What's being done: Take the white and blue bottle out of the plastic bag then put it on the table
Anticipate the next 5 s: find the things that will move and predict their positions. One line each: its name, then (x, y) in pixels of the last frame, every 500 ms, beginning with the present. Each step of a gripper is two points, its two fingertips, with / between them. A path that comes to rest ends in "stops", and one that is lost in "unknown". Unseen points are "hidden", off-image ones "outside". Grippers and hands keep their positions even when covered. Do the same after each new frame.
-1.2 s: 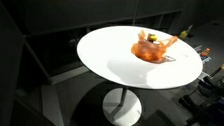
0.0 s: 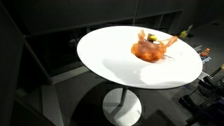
gripper: outside outside outside outside outside (180, 11)/(170, 11) (168, 21)/(159, 21) (162, 28)/(153, 29) (159, 32)/(150, 34) (159, 33)/(150, 34) (157, 34)/(149, 35)

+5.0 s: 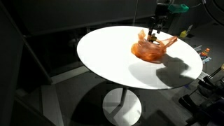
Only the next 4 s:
white and blue bottle: (148, 43) (149, 43) (148, 39) (151, 29) (155, 19) (164, 20) (168, 32) (167, 38) (167, 38)
gripper: (157, 34)/(149, 35) (154, 36)/(150, 36) (152, 34)/(149, 34) (152, 25)/(149, 26) (160, 14)/(157, 14) (170, 15)/(166, 15) (172, 28)/(169, 28) (172, 34)/(168, 34) (172, 32)/(165, 33)

